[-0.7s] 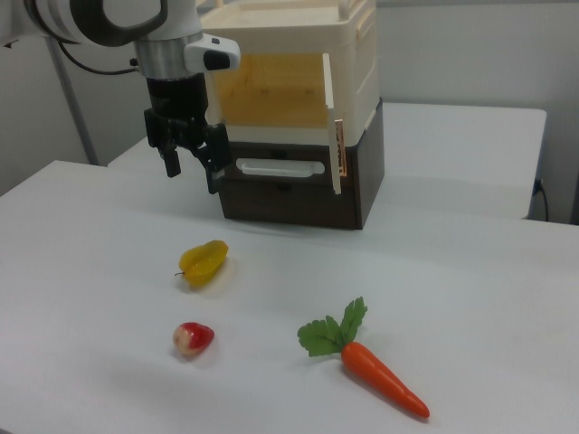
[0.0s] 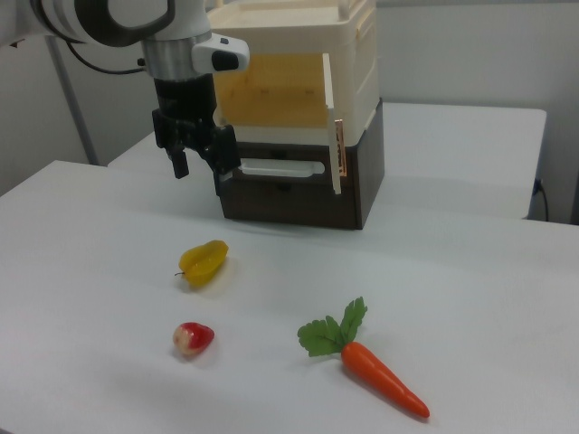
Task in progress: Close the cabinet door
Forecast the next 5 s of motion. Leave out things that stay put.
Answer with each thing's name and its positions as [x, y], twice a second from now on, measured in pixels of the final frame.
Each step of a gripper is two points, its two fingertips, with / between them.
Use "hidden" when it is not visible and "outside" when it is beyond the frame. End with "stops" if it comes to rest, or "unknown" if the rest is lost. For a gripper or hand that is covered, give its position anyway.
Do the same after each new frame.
cream cabinet door: [333, 121] [333, 121] [333, 121] [333, 121] [333, 121] [333, 121] [333, 121] [320, 119] [293, 114] [270, 109] [270, 100]
gripper: [223, 193]/[185, 177] [219, 197]/[181, 181] [213, 201]/[191, 194] [230, 192]/[228, 191] [291, 189]/[291, 188] [356, 179]/[356, 179] [389, 158]/[388, 158] [365, 141]/[361, 137] [317, 128]/[313, 124] [264, 117]/[261, 114] [226, 107]/[223, 104]

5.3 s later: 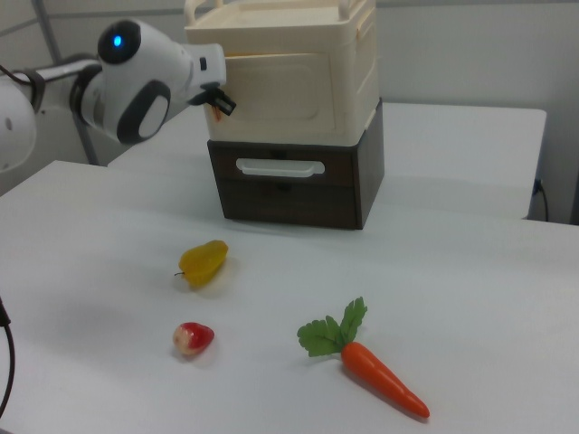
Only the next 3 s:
gripper: [232, 104]/[228, 102] [239, 101]/[236, 98] [237, 94]/[233, 92] [236, 93]/[232, 90] [217, 130]/[209, 124] [183, 183]/[169, 175] [189, 204]/[153, 185]

